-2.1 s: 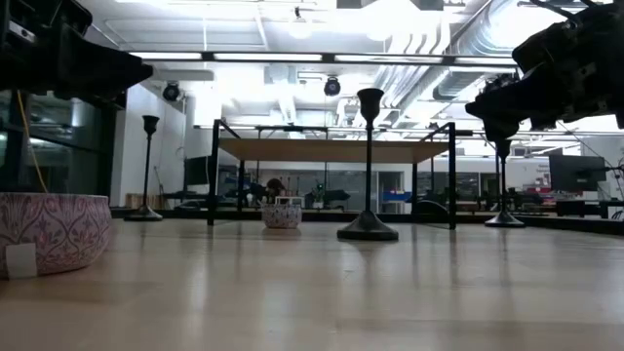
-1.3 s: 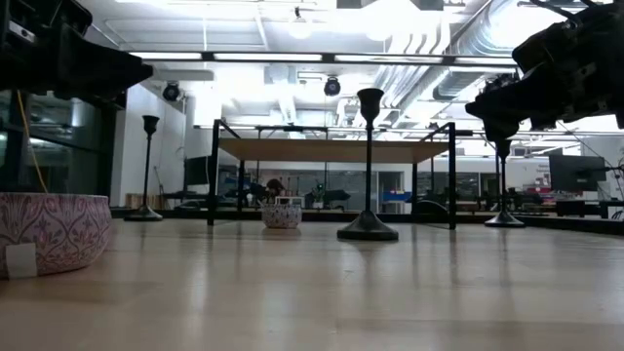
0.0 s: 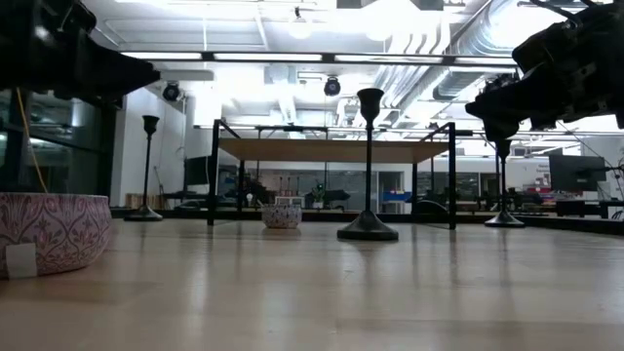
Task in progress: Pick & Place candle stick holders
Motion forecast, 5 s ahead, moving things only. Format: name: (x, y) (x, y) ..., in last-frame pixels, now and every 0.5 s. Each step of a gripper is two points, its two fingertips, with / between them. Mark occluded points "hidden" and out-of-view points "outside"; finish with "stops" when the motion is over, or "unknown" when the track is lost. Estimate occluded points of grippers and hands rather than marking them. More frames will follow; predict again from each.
robot's left gripper: (161, 72)/(156, 65) (163, 67)/(163, 56) (163, 53)/(166, 39) (156, 53)/(178, 49) (133, 80)/(158, 76) (123, 101)/(149, 98) (116, 107)/(143, 104) (117, 126)/(146, 124) (125, 127)/(153, 128) (135, 126)/(162, 126) (135, 128)/(161, 127)

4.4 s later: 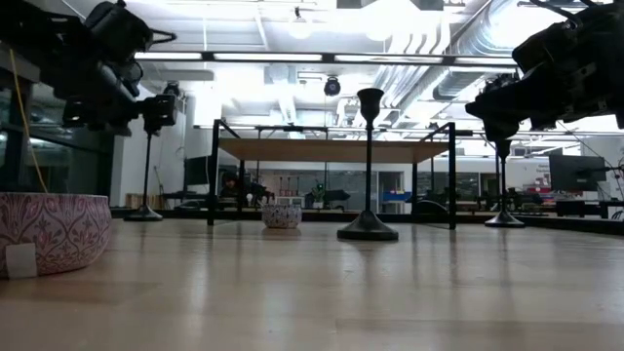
black candlestick holder: (146, 169) (146, 169) (146, 169) (145, 169) (145, 169) (160, 156) (176, 125) (193, 89) (223, 78) (240, 75) (252, 69)
robot's left gripper: (135, 129)/(161, 129) (134, 127)/(160, 126) (136, 128)/(161, 126) (140, 128)/(157, 127) (148, 129)/(158, 128) (159, 122)/(169, 120) (175, 84)/(184, 82) (192, 50)/(200, 47) (226, 46)/(233, 42) (239, 46)/(246, 42) (254, 35)/(261, 30)

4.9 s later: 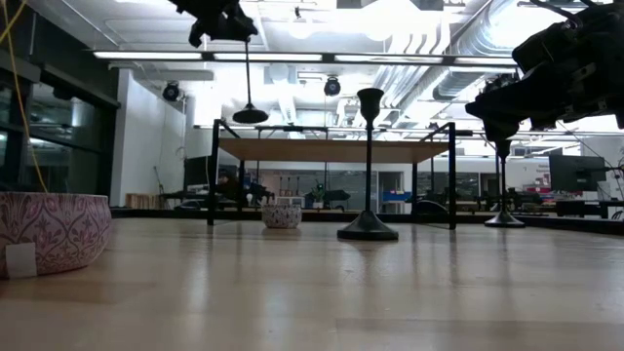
black candlestick holder: (249, 71) (266, 60) (266, 77) (265, 93) (263, 103) (259, 105) stops
robot's left gripper: (252, 38)/(258, 33) (266, 26)/(274, 22) (277, 38)/(286, 37) (264, 62)/(273, 60) (264, 77)/(273, 76) (258, 77)/(267, 76) (257, 81)/(266, 80) (258, 83)/(269, 82) (257, 79)/(268, 79) (251, 75)/(265, 74) (249, 75)/(270, 73)

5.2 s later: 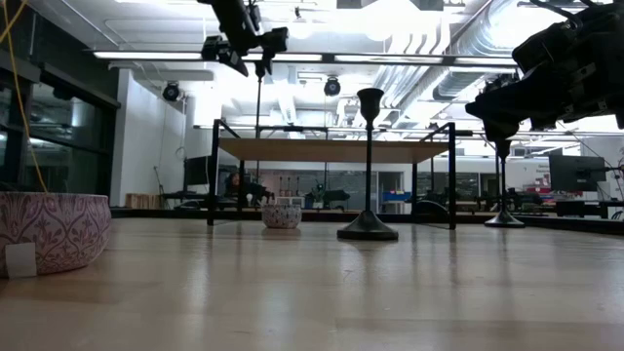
robot's left gripper: (248, 74)/(270, 72) (253, 77)/(274, 74) (246, 68)/(268, 65) (256, 56)/(278, 52) (288, 50)/(302, 38) (314, 67)/(324, 48) (321, 70)/(326, 51) (328, 61)/(339, 44) (306, 37)/(336, 23) (343, 75)/(383, 55) (346, 103)/(385, 90)

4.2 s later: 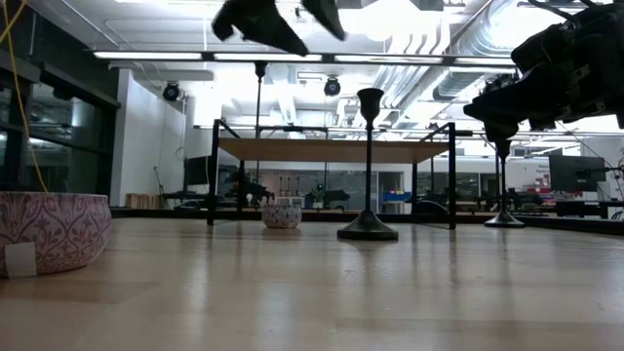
black candlestick holder: (369, 165) (369, 165) (369, 165) (369, 165) (369, 165) (374, 147) (383, 116) (372, 68) (347, 20) (335, 37) (317, 52)
robot's left gripper: (312, 56)/(347, 40) (340, 84)/(380, 68) (350, 118)/(389, 106) (355, 123)/(393, 110) (357, 119)/(394, 105) (365, 115)/(384, 108) (372, 92)/(389, 87) (381, 18)/(399, 13) outside (334, 3)/(350, 2) (317, 23)/(328, 22)

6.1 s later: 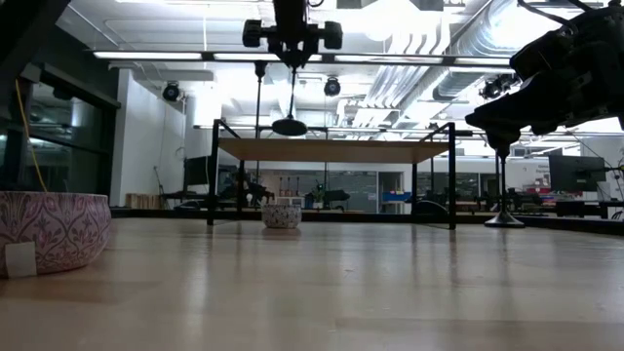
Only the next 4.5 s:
black candlestick holder: (292, 92) (290, 95) (289, 98) (287, 100) (287, 103) stops
robot's left gripper: (289, 66)/(300, 67) (286, 71)/(296, 72) (280, 67)/(290, 68) (280, 77)/(291, 77) (280, 81)/(291, 82) (280, 83)/(290, 84) (279, 86)/(293, 87) (279, 83)/(299, 85) (283, 78)/(303, 81) (281, 76)/(301, 79)

